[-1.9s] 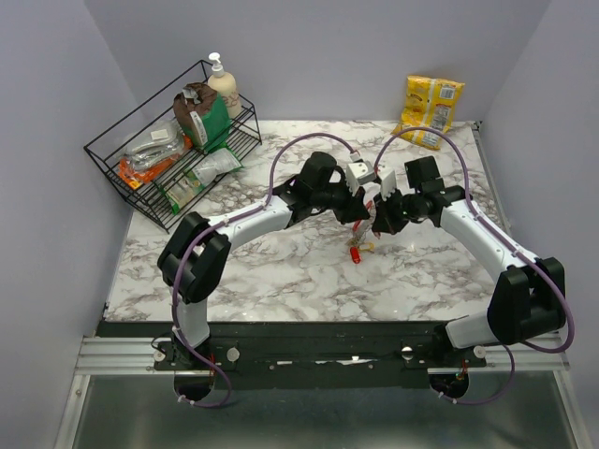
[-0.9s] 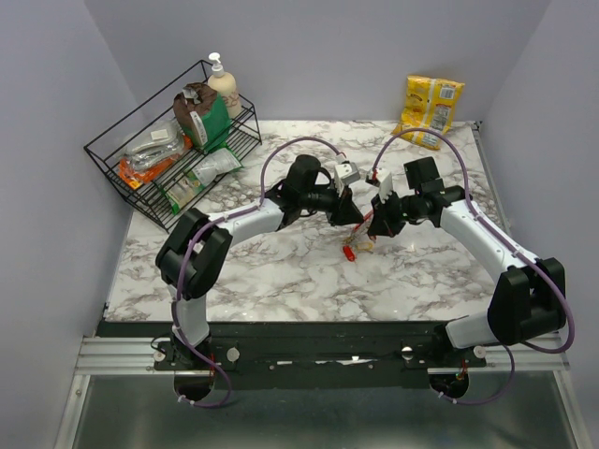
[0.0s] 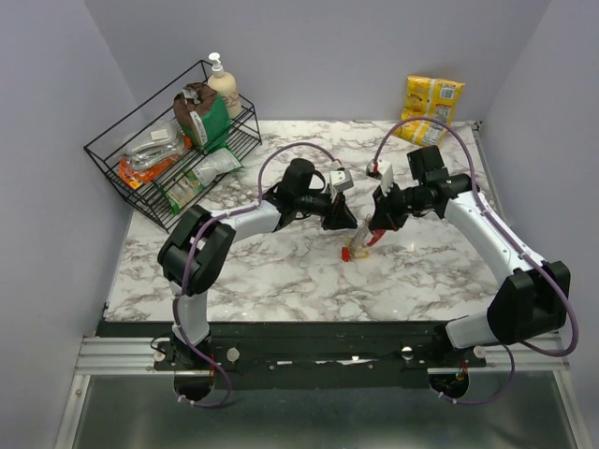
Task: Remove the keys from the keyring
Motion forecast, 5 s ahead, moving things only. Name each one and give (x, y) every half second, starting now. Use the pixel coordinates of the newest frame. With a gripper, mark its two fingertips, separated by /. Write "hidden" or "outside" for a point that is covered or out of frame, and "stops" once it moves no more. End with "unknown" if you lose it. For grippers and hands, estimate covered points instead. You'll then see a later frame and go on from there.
large metal keyring with red handle: (368, 235) (348, 232) (350, 234) stops
key with yellow tag: (359, 254) (371, 254) (371, 254) (371, 254) (371, 254) (372, 255) stops
key with red tag: (373, 226) (363, 231) stops
robot's left gripper: (356, 222)/(357, 225) (340, 210)/(341, 214) (343, 219)/(344, 222) (351, 224)/(352, 228) stops
robot's right gripper: (369, 226)/(369, 226) (358, 228)/(358, 228) (354, 229)/(354, 229) (354, 228)/(354, 228) (355, 227)/(355, 227) (357, 228)/(357, 228) (359, 230)/(359, 230) (356, 233)/(356, 233) (357, 232)/(357, 232) stops

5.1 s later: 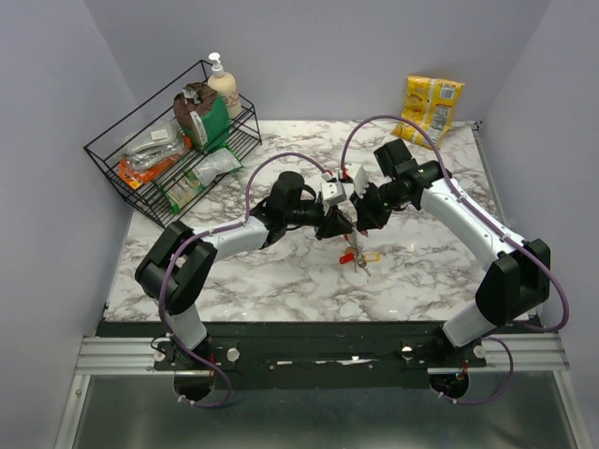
key with yellow tag: (370, 259) (369, 259) (369, 260) (370, 260) (371, 260) (364, 265) stops

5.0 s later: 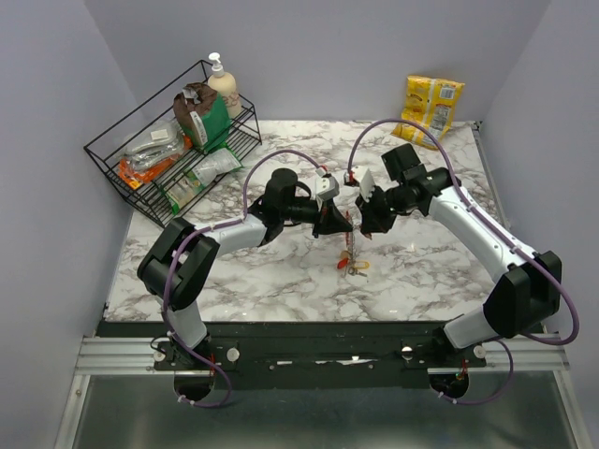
key with red tag: (344, 265) (346, 265) (347, 266) (350, 266) (358, 262) (355, 260) (353, 259) stops
key with yellow tag: (360, 267) (360, 266) (359, 265) (360, 264) (370, 262) (362, 257) (355, 253) stops
robot's left gripper: (353, 229)/(353, 229) (352, 228)/(352, 228) (351, 228)/(351, 228) (350, 227)/(350, 227) (348, 225)/(349, 227) (353, 212)/(353, 215) (357, 223)/(357, 226) (356, 222)/(356, 225) (355, 220)/(355, 222) (357, 223)/(357, 226) (358, 225)/(358, 225)

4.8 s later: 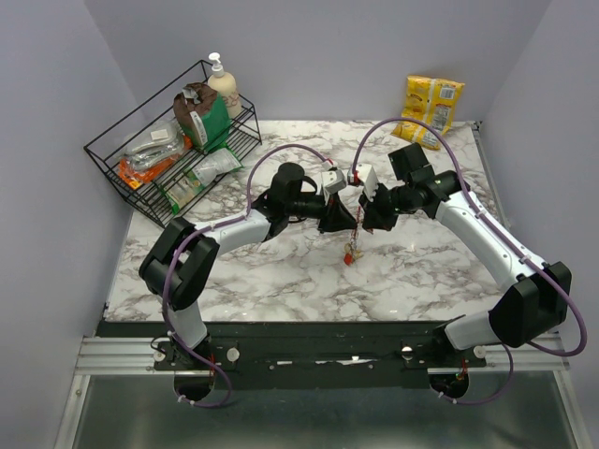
large metal keyring with red handle: (357, 227) (355, 228) (353, 228) (351, 229) (351, 229) (375, 225) (370, 225) (356, 223) (349, 224) stops
key with red tag: (348, 258) (352, 261) (350, 261) (352, 259) (356, 257) (373, 253) (366, 251) (363, 248) (365, 248) (365, 248) (356, 253)
key with yellow tag: (352, 250) (353, 253) (349, 253) (349, 252) (351, 251) (367, 250) (361, 252) (355, 250) (353, 249) (353, 249) (347, 250)
key with red tag: (369, 230) (369, 231) (372, 235) (367, 235) (367, 234) (382, 222) (378, 218) (372, 216) (369, 220) (366, 223) (365, 224)
robot's left gripper: (357, 223)/(357, 226) (358, 225)/(358, 225) (355, 224)/(355, 224) (356, 222)/(356, 222) (355, 222)/(355, 222) (355, 222)/(355, 223) (353, 221)/(354, 223) (343, 214)/(344, 216) (342, 208)/(343, 211) (352, 211)/(353, 213) (352, 215)/(353, 218)
robot's right gripper: (363, 226)/(363, 226) (363, 226)/(363, 226) (367, 230)/(367, 230) (361, 231)/(361, 231) (363, 228)/(363, 228) (375, 218)/(375, 218) (374, 213)/(374, 213) (369, 214)/(369, 214) (364, 218)/(364, 218) (361, 219)/(361, 219) (359, 220)/(359, 220)

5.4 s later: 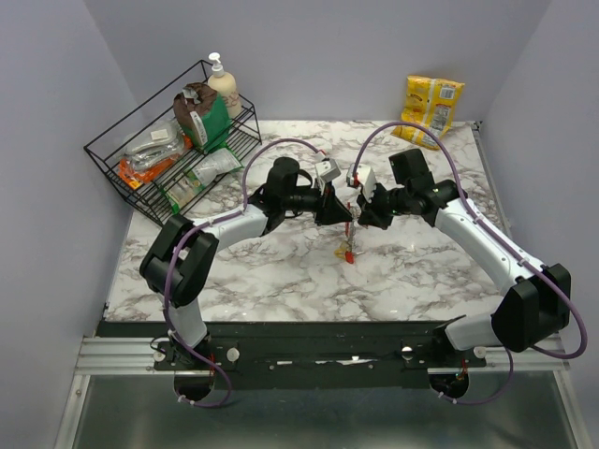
large metal keyring with red handle: (351, 225) (351, 225) (352, 225) (352, 226) (351, 226) (349, 228) (348, 228) (339, 227) (333, 225) (331, 222) (326, 215)
key with red tag: (349, 256) (349, 256) (349, 256) (349, 257) (350, 256) (353, 259) (352, 261) (337, 260) (324, 256) (320, 252) (326, 244)
key with yellow tag: (342, 251) (342, 251) (343, 251) (343, 251) (343, 251) (348, 252) (347, 257) (332, 259) (319, 252) (315, 247) (320, 242)
key with red tag: (364, 225) (364, 225) (364, 226) (364, 227) (366, 226) (369, 223) (373, 220) (389, 214) (406, 207) (404, 203) hidden
robot's left gripper: (352, 216)/(353, 218) (354, 219)/(354, 221) (354, 220)/(355, 222) (354, 222)/(354, 222) (354, 221)/(354, 221) (353, 220)/(353, 220) (352, 220)/(352, 220) (336, 217)/(336, 217) (329, 209)/(329, 209) (328, 209)/(328, 209) (326, 201)/(326, 201)
robot's right gripper: (358, 221)/(358, 221) (358, 221)/(358, 221) (358, 221)/(358, 221) (359, 222)/(359, 222) (361, 221)/(361, 221) (366, 218)/(366, 218) (368, 218)/(368, 218) (384, 210)/(384, 210) (405, 202)/(405, 202) (406, 203)/(410, 201) (391, 200)/(401, 192)

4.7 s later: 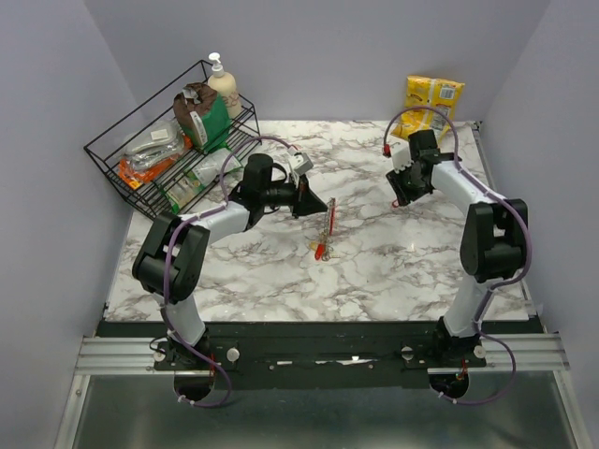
large metal keyring with red handle: (329, 221) (324, 211) (321, 206) (314, 216) (312, 220) (312, 220) (312, 220) (312, 220) (312, 220) (312, 219) (316, 214)
key with red tag: (320, 252) (330, 239) (346, 224) (341, 216) (336, 213) (334, 214) (333, 215) (333, 215) (333, 215) (336, 214) (344, 210)
key with yellow tag: (314, 246) (324, 239) (342, 229) (341, 231) (341, 231) (341, 231) (341, 231) (341, 231) (341, 231) (342, 227) (348, 219)
robot's left gripper: (327, 207)/(327, 207) (325, 197)/(325, 197) (323, 188)/(323, 188) (316, 190)/(319, 191) (297, 183)/(301, 184) (289, 183)/(293, 184) (287, 182)/(290, 182) (288, 181)/(291, 182) (288, 182)/(291, 182) (289, 182)/(292, 182) (307, 189)/(309, 190)
robot's right gripper: (399, 204)/(409, 198) (379, 207)/(387, 197) (366, 223)/(371, 211) (362, 228)/(367, 216) (354, 233)/(361, 224) (346, 228)/(351, 222) (343, 231)/(347, 226) (344, 228)/(347, 225) (343, 226)/(345, 224) (343, 223)/(343, 223) (345, 208)/(345, 208)

